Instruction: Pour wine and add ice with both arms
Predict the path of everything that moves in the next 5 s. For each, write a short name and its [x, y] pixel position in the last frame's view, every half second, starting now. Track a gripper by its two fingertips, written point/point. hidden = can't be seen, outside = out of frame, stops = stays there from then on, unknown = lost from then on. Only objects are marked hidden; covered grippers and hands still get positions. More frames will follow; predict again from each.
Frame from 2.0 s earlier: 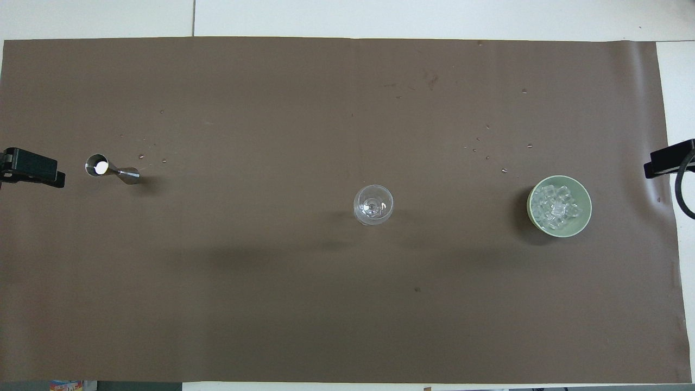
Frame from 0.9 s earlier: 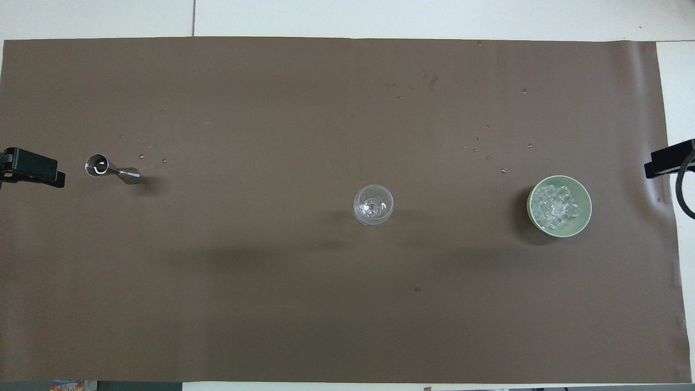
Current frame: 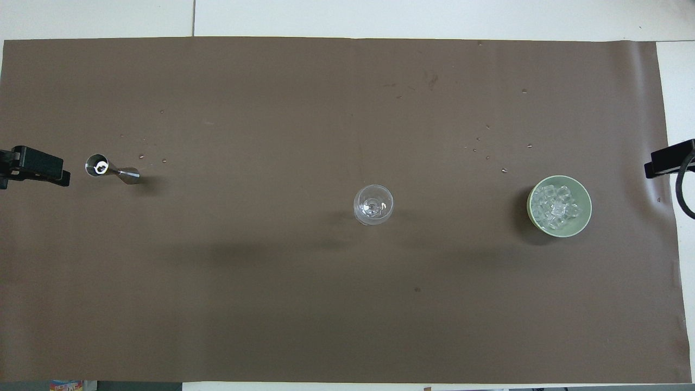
robot's left gripper: [63, 179]/[4, 182] [95, 138]/[43, 141] [117, 110]/[71, 113] [103, 124]/[66, 150] [93, 121]/[78, 162] [57, 123]/[60, 164] [80, 153]/[85, 191] [93, 157]/[104, 191] [105, 150]/[119, 183] [108, 149]/[122, 180] [113, 154]/[122, 172]

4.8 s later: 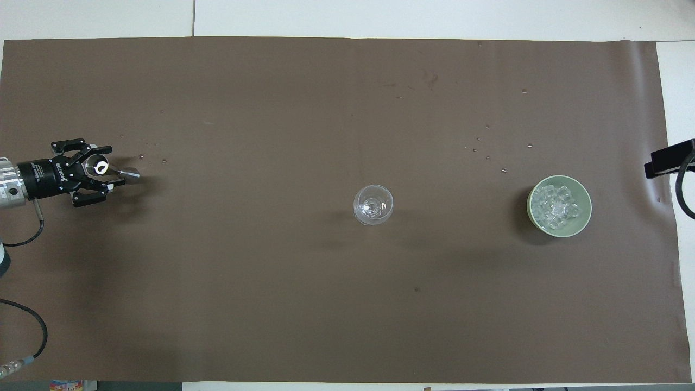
steel jigger: [112, 169] [110, 162] [107, 152] [109, 144] [135, 150] [245, 158] [300, 174] [322, 186] [340, 197] [343, 201] [343, 203]
robot's left gripper: [109, 149]/[122, 179] [116, 158]/[119, 166] [106, 147]/[110, 155] [114, 140]/[118, 150] [144, 148]/[147, 159] [252, 154]/[256, 165] [304, 170]/[309, 182] [326, 185]/[329, 196] [328, 191]/[331, 202] [331, 186]/[332, 197] [338, 193]/[337, 204]

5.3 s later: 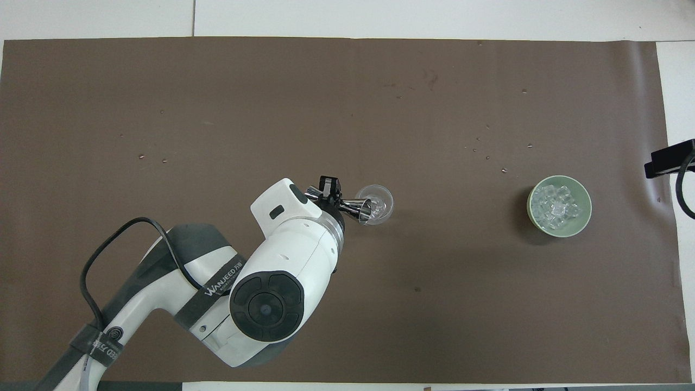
steel jigger: [339, 203] [338, 192] [337, 190] [339, 190] [341, 191] [341, 193] [340, 195] [328, 188] [280, 167] [207, 151] [144, 143]
robot's left gripper: [336, 194]/[335, 204] [334, 182]/[333, 193] [335, 181]/[334, 192] [335, 184]/[333, 195] [340, 181]/[338, 191] [338, 186]/[335, 196] [338, 186]/[334, 196] [327, 183]/[326, 194] [279, 160]/[281, 172] [206, 148]/[208, 159] [140, 139]/[145, 149]
robot's right gripper: outside/[652, 171] outside/[652, 171] outside/[652, 171] outside/[652, 171] outside/[652, 171] outside/[652, 171] outside/[652, 171] outside/[645, 173] [663, 162]/[605, 168] [605, 173]/[559, 181] [595, 190]/[554, 198]

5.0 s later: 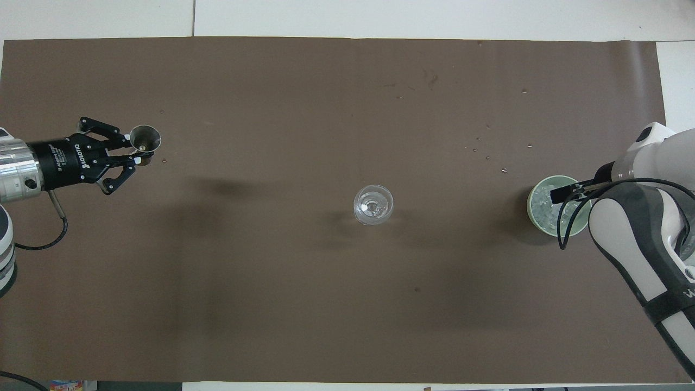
steel jigger: [144, 143] [112, 137] [102, 138] [113, 148] [115, 153] stops
robot's left gripper: [141, 140]/[146, 150] [112, 133]/[118, 141] [104, 135]/[112, 141] [116, 144]/[124, 149] [111, 145]/[127, 155] [101, 150]/[133, 172] [91, 165]/[118, 195] [61, 150]/[75, 190] [58, 119]/[47, 162] [89, 109]/[54, 146] [97, 138]/[43, 153]
robot's right gripper: [595, 190]/[554, 198] [583, 199]/[549, 206] [578, 203]/[549, 208] [575, 203]/[547, 208] [572, 204]/[545, 208] [568, 203]/[544, 207] [565, 204]/[546, 207] [566, 205]/[551, 207] stops

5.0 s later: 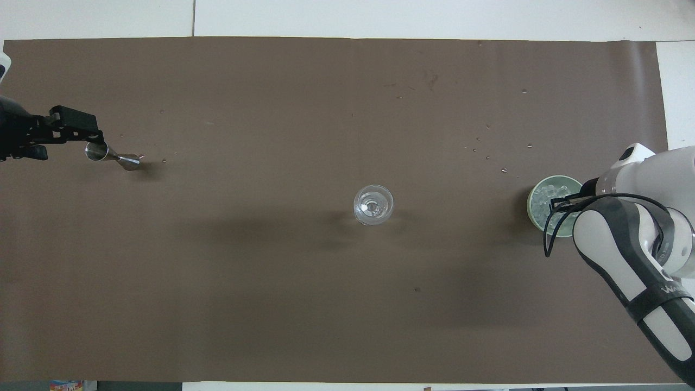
clear ice cube: [552, 205] [554, 193] hidden hidden hidden hidden hidden [375, 205] stops
robot's left gripper: [97, 138]/[44, 153] [84, 170]/[24, 178] [73, 176]/[15, 180] stops
robot's right gripper: [562, 207]/[553, 208] [565, 194]/[555, 195] [528, 176]/[516, 177] [412, 188]/[399, 188] [379, 197]/[367, 199] [384, 198]/[372, 199] [397, 202]/[363, 205] [420, 195]/[381, 197] [561, 175]/[503, 176] [656, 182]/[591, 181] outside/[637, 165]

